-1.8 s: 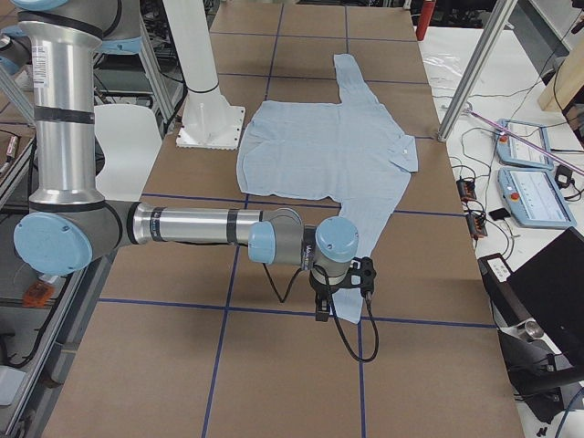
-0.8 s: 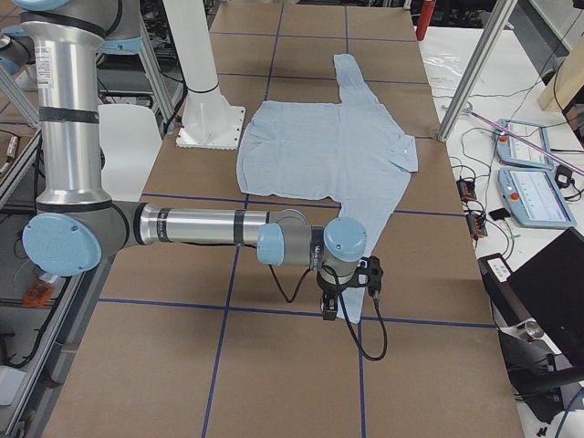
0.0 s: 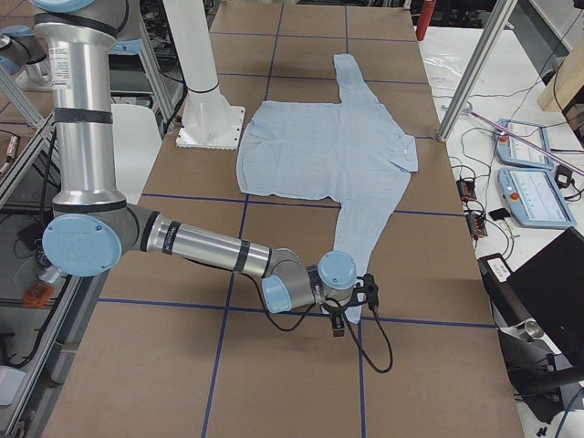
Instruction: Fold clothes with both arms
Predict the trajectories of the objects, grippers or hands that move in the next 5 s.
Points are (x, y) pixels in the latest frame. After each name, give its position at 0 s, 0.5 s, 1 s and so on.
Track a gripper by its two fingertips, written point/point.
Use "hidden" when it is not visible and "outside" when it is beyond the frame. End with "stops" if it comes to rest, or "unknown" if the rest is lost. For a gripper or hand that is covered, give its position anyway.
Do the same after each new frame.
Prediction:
light blue shirt: (333, 161) (333, 161) (333, 161) (333, 161) (333, 160) (333, 158) (332, 154) (330, 149) stops
robot's right gripper: (332, 297)/(336, 328) (332, 296)/(337, 324) (330, 300)/(334, 322) (328, 305)/(331, 319) (331, 307)/(331, 308) (348, 262)/(348, 263) (375, 171)/(376, 172) (370, 103)/(370, 104) (355, 102)/(355, 102) (349, 104)/(351, 109) (342, 94)/(347, 108)

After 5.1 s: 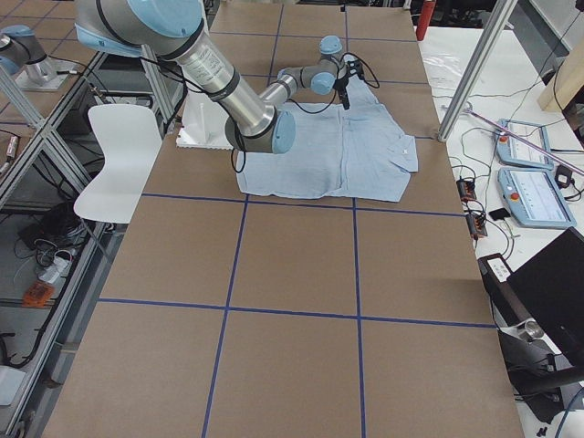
robot's left gripper: (346, 4)/(343, 11) (345, 30)/(343, 38) (345, 47)/(342, 55) (346, 52)/(344, 58) (346, 53)/(344, 58) (345, 56)/(345, 57) (346, 55)/(346, 55) (354, 50)/(354, 50) (360, 52)/(360, 52) (374, 64)/(374, 64) (370, 74)/(370, 74)
robot's right gripper: (342, 94)/(347, 109) (348, 100)/(352, 116) (357, 115)/(361, 133) (358, 117)/(363, 135) (358, 118)/(363, 135) (358, 118)/(363, 136) (359, 124)/(363, 142) (356, 147)/(361, 166) (355, 176)/(361, 197) (354, 194)/(361, 217) (355, 199)/(361, 222)

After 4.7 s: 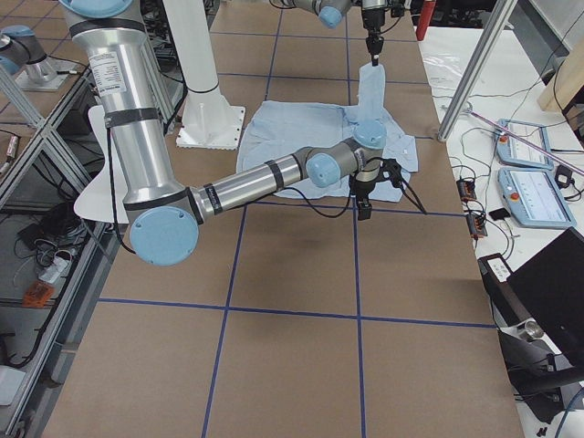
robot's left gripper: (375, 68)/(375, 68) (364, 80)/(364, 80) (365, 99)/(365, 99) (353, 129)/(353, 129) (342, 136)/(344, 138) (337, 114)/(340, 118) (330, 65)/(329, 69) (336, 47)/(335, 52) (346, 37)/(345, 42) (348, 31)/(349, 36) (347, 27)/(348, 31)
robot's right gripper: (354, 197)/(361, 220) (355, 201)/(361, 224) (355, 203)/(361, 226) (356, 203)/(362, 226) (358, 197)/(363, 220) (347, 178)/(351, 200) (327, 159)/(329, 180) (321, 156)/(324, 177) (321, 152)/(323, 173) stops

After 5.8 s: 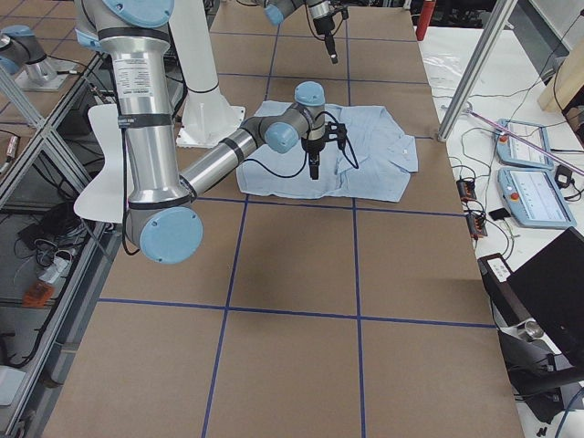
robot's left gripper: (336, 56)/(337, 62) (324, 72)/(324, 78) (315, 79)/(314, 85) (307, 81)/(306, 86) (307, 81)/(306, 86) (307, 81)/(305, 86) (307, 81)/(305, 86) (304, 85)/(302, 91) (285, 94)/(284, 102) (271, 97)/(271, 106) (270, 98)/(271, 107)
robot's right gripper: (316, 158)/(316, 178) (299, 172)/(298, 192) (276, 175)/(273, 193) (261, 180)/(256, 198) (255, 183)/(251, 200) (252, 188)/(250, 196) (249, 191)/(249, 193) (250, 182)/(250, 182) (252, 170)/(252, 170) (255, 167)/(255, 167) (257, 167)/(257, 167)

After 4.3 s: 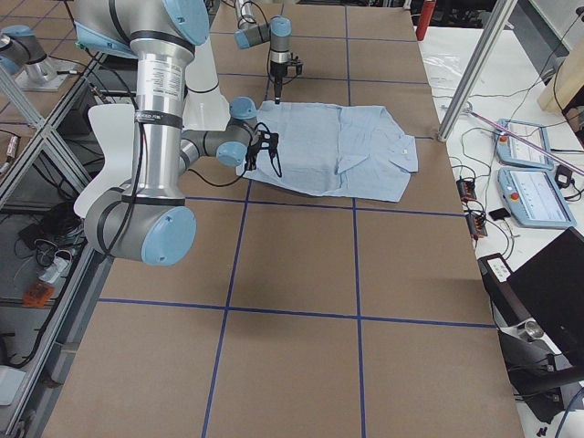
light blue shirt: (328, 150) (328, 150) (329, 150) (329, 150) (330, 149) (330, 149) (332, 148) (335, 148) (337, 148) stops
robot's left gripper: (275, 97)/(274, 106) (270, 98)/(271, 107) (270, 99)/(271, 107) (270, 101)/(270, 107) (268, 102)/(269, 108) (268, 103)/(268, 103) (269, 93)/(269, 93) (272, 92)/(272, 92) (274, 90)/(274, 91) (276, 88)/(276, 88) (279, 86)/(279, 86)
robot's right gripper: (254, 168)/(254, 168) (256, 167)/(256, 167) (258, 167)/(258, 167) (259, 168)/(259, 168) (259, 168)/(259, 168) (260, 167)/(260, 167) (267, 161)/(267, 161) (270, 162)/(270, 162) (273, 164)/(273, 164) (277, 163)/(277, 163) (283, 166)/(283, 166)

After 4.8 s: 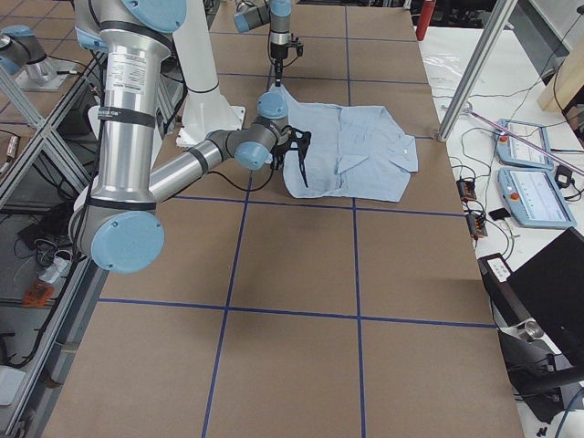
light blue shirt: (340, 148) (344, 148) (350, 148) (358, 148) (366, 147) (368, 148) (369, 149) stops
robot's left gripper: (278, 86)/(278, 87) (281, 85)/(281, 85) (303, 78)/(303, 78) (337, 75)/(337, 75) (364, 80)/(364, 80) (378, 88)/(378, 88) (383, 91)/(383, 91) (382, 91)/(384, 92) (379, 85)/(386, 90) stops
robot's right gripper: (281, 165)/(281, 165) (288, 165)/(288, 165) (316, 155)/(316, 156) (356, 156)/(356, 156) (379, 163)/(379, 163) (390, 168)/(390, 168) (395, 174)/(395, 175) (396, 175)/(395, 180) (386, 173)/(381, 192) (348, 179)/(344, 200) (334, 181)/(330, 200)

